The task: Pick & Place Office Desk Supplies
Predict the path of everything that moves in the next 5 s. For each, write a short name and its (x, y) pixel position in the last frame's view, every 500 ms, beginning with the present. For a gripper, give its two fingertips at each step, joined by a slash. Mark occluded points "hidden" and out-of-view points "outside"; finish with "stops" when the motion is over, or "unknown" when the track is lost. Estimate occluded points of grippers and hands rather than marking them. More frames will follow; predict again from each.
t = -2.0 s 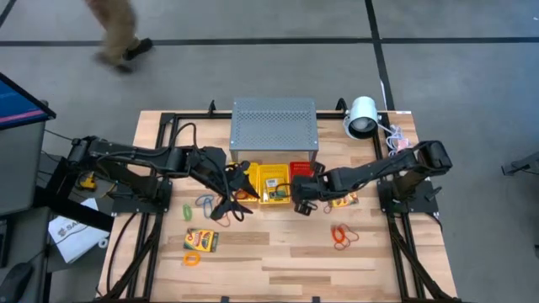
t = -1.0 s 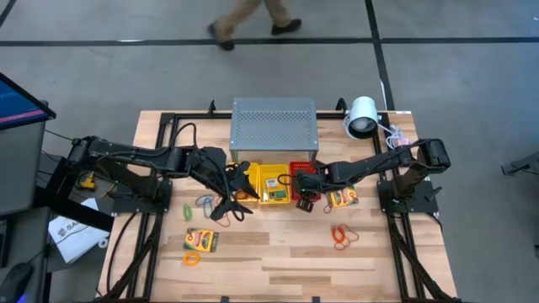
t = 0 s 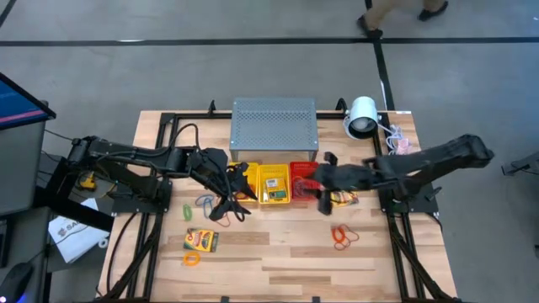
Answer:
orange spiral hair tie: (339, 234) (339, 234) hidden hidden hidden hidden hidden hidden hidden hidden (299, 233)
robot's left gripper: (257, 200)/(251, 213) (235, 201)/(227, 214) (229, 205)/(219, 218) (235, 208)/(226, 220) stops
robot's right gripper: (302, 190)/(304, 178) (323, 224)/(322, 212) (335, 245)/(337, 235) (334, 254)/(337, 245) (332, 246)/(335, 237) (333, 244)/(337, 235) (332, 244)/(336, 236) (333, 239)/(335, 236) (326, 241)/(326, 241) (315, 242)/(315, 242) (298, 241)/(298, 241)

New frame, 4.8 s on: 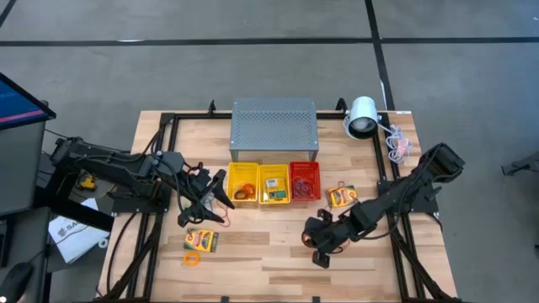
orange spiral hair tie: (307, 238) (287, 226) (268, 234) (267, 234) (266, 235) (265, 235) (265, 234) (264, 232) (264, 231) (265, 232) (257, 225)
robot's left gripper: (235, 208)/(225, 221) (235, 211)/(226, 223) (237, 210)/(229, 223) (246, 219)/(236, 232) (261, 221)/(251, 234) (266, 224)/(255, 237) (263, 227)/(257, 235) (262, 228)/(258, 233) (261, 229)/(261, 230) (262, 226)/(262, 227) (256, 221)/(255, 222)
robot's right gripper: (306, 243)/(306, 243) (286, 232)/(286, 232) (271, 239)/(271, 239) (269, 241)/(269, 241) (271, 243)/(271, 243) (270, 240)/(270, 240) (269, 238)/(269, 238) (267, 235)/(267, 235) (269, 236)/(269, 236) (275, 244)/(268, 237) (282, 251)/(268, 237)

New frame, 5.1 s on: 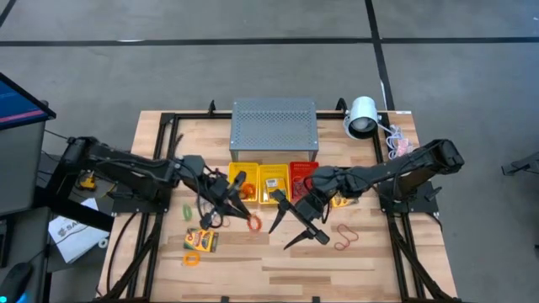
orange spiral hair tie: (254, 223) (243, 200) (238, 189) (243, 190) (245, 192) (245, 189) (243, 183) (243, 178) stops
robot's left gripper: (252, 217)/(251, 218) (238, 197)/(237, 198) (235, 185)/(235, 186) (240, 189)/(240, 189) (240, 190)/(240, 191) (240, 184)/(240, 186) (241, 180)/(243, 188) (235, 176)/(236, 186) (213, 198)/(214, 206) (204, 205)/(208, 213) (208, 199)/(212, 208)
robot's right gripper: (283, 250)/(269, 235) (297, 240)/(284, 224) (301, 232)/(292, 215) stops

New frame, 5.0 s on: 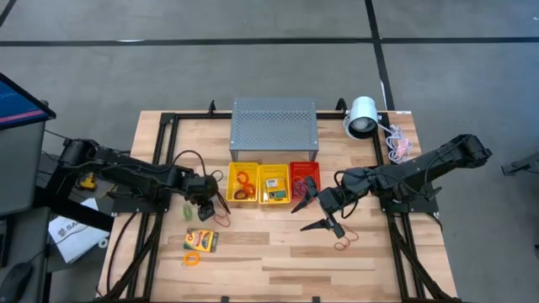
blue elastic band: hidden hidden hidden hidden hidden (205, 200) (205, 200) (205, 200) (211, 195) (218, 189) (226, 184)
robot's left gripper: (208, 199)/(212, 208) (207, 198)/(211, 207) (208, 194)/(212, 204) (207, 184)/(212, 193) (201, 181)/(207, 190) (199, 182)/(204, 188) (197, 185)/(202, 190) (199, 187)/(202, 190) (201, 188)/(201, 188) (210, 184)/(210, 184) (221, 185)/(221, 185)
robot's right gripper: (300, 230)/(291, 214) (300, 230)/(291, 214) (300, 230)/(291, 214) (300, 230)/(292, 214) (300, 230)/(292, 214) (300, 230)/(292, 214) (300, 230)/(292, 214) (301, 233)/(293, 217) (301, 233)/(293, 217) (301, 232)/(292, 216) (278, 223)/(274, 207)

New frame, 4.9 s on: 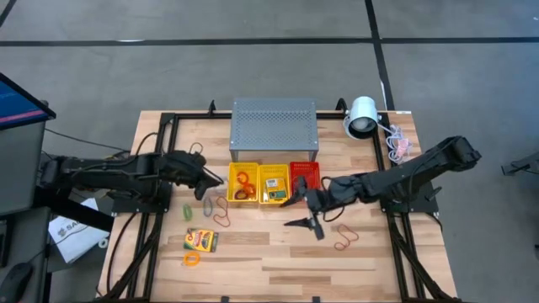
blue elastic band: (224, 183) (234, 184) (243, 186) (247, 186) (248, 184) (247, 184) (247, 184) (247, 185) (247, 185) (262, 186) (288, 187)
robot's left gripper: (219, 184)/(219, 184) (229, 185)/(229, 185) (243, 182)/(243, 182) (244, 180)/(244, 180) (245, 179)/(245, 179) (246, 178)/(246, 178) (246, 178)/(246, 178) (247, 182)/(247, 184) (247, 179)/(247, 192) (246, 173)/(247, 187) (246, 174)/(247, 187)
robot's right gripper: (283, 223)/(279, 207) (259, 221)/(257, 205) (247, 216)/(247, 201) (251, 204)/(252, 188) (247, 195)/(250, 180) (247, 193)/(249, 180) (248, 184)/(248, 182) (248, 184)/(248, 184) (247, 184)/(247, 184) (258, 187)/(258, 187) (285, 183)/(285, 183)

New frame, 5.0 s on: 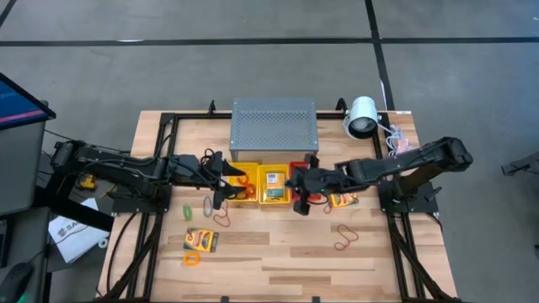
blue elastic band: (288, 187) hidden hidden hidden (301, 187) stops
robot's left gripper: (246, 174)/(247, 187) (245, 176)/(246, 189) (245, 180)/(245, 193) (245, 180)/(245, 193) (243, 181)/(244, 194) (243, 181)/(244, 195) (243, 183)/(244, 196) (242, 189)/(242, 202) (242, 194)/(241, 208) stops
robot's right gripper: (285, 183)/(285, 183) (303, 181)/(303, 181) (307, 185)/(307, 185) (305, 188)/(306, 183) (304, 189)/(307, 176) (320, 209)/(321, 194) (330, 219)/(332, 205) (330, 218)/(331, 204) (330, 218)/(333, 206) (327, 220)/(329, 207) (326, 221)/(328, 209)

